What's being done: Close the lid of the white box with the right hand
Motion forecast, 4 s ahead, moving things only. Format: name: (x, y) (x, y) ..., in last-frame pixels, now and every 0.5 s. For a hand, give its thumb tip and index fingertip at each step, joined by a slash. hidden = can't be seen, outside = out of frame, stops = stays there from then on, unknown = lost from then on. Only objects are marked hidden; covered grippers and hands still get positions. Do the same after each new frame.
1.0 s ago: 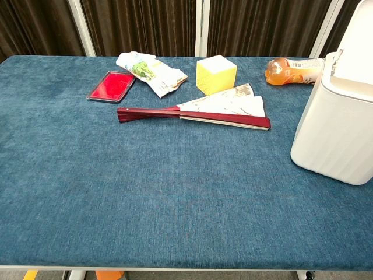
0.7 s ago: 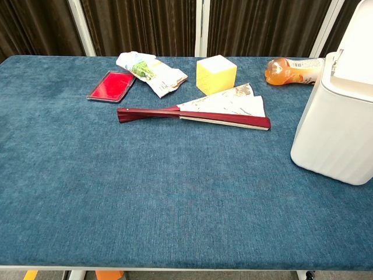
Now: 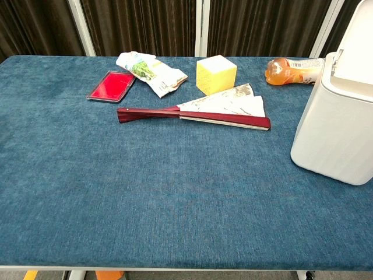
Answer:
white box lid: (356, 44) (356, 44) (356, 44) (356, 44) (352, 44) (351, 60) (351, 72) (352, 75) (352, 75)
right robot hand: outside outside outside outside outside (372, 52)/(357, 39) (370, 72)/(353, 55) outside outside

